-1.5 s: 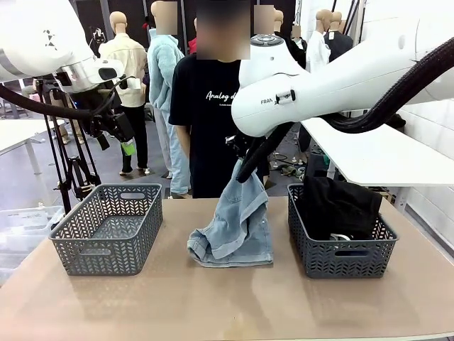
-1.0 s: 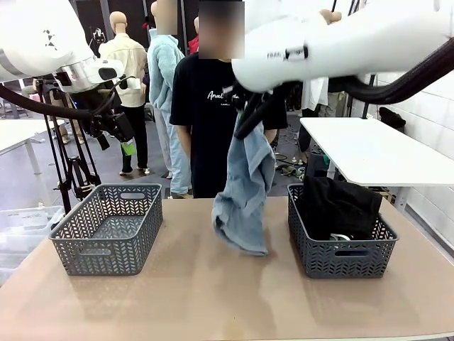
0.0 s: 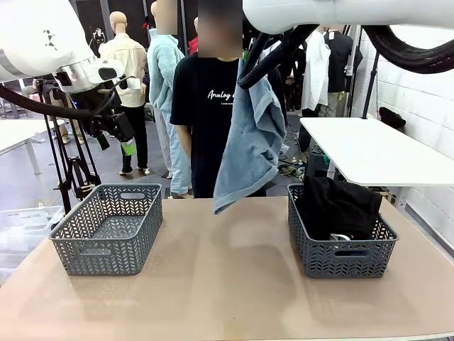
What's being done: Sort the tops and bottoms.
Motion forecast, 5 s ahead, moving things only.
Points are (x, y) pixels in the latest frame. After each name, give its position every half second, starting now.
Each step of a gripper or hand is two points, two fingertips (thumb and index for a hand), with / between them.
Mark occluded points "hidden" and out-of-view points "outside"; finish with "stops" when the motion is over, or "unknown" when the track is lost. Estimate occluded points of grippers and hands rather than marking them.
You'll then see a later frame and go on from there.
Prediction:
light blue denim shorts: (248, 139) (247, 139) (245, 139) (241, 140) (242, 140) (241, 140) (241, 140) (243, 135) (248, 127) (253, 119) (284, 129)
hand on the left: outside outside outside (190, 195)/(187, 202) (190, 196)/(187, 203) (189, 196)/(187, 203) (190, 196)/(188, 203) (193, 196)/(190, 202) (196, 195)/(194, 201) (200, 194)/(197, 200) (201, 192)/(199, 198)
hand on the right: outside outside (267, 193)/(270, 200) (267, 194)/(271, 201) (307, 180)/(314, 181) (331, 131)/(336, 132) (331, 130)/(336, 138) (331, 136)/(336, 148) (332, 136)/(337, 148) (333, 136)/(338, 149) (314, 155)/(318, 165)
robot's right gripper: (250, 59)/(246, 58) (249, 61)/(246, 61) (249, 61)/(246, 61) (249, 61)/(246, 61) (249, 61)/(246, 61) (249, 61)/(246, 61) (249, 61)/(246, 61) (249, 61)/(246, 61) (249, 62)/(246, 61) (264, 30)/(260, 30) outside

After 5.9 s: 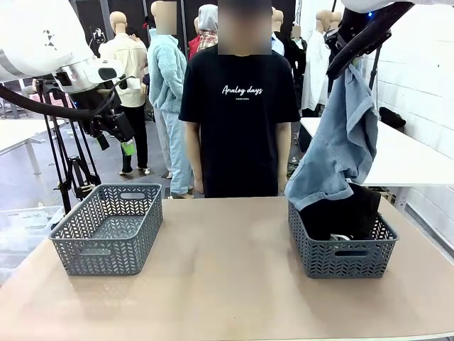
light blue denim shorts: (338, 146) (343, 167) (340, 192) (335, 202) (336, 207) (336, 212) (337, 217) (337, 215) stops
robot's right gripper: (349, 69)/(345, 69) (355, 76)/(351, 76) (348, 132)/(344, 132) (332, 158)/(329, 158) (333, 159)/(330, 160) (331, 193)/(328, 193) (329, 214)/(326, 214) (330, 210)/(327, 211) (339, 196)/(327, 197) (344, 182)/(316, 181) (345, 181)/(313, 180)

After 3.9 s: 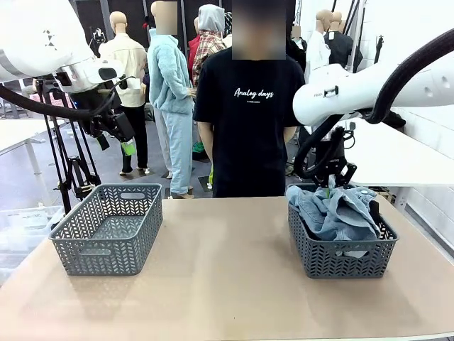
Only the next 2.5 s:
robot's right gripper: (337, 198)/(328, 199) (342, 184)/(317, 184) (345, 181)/(313, 180) stops

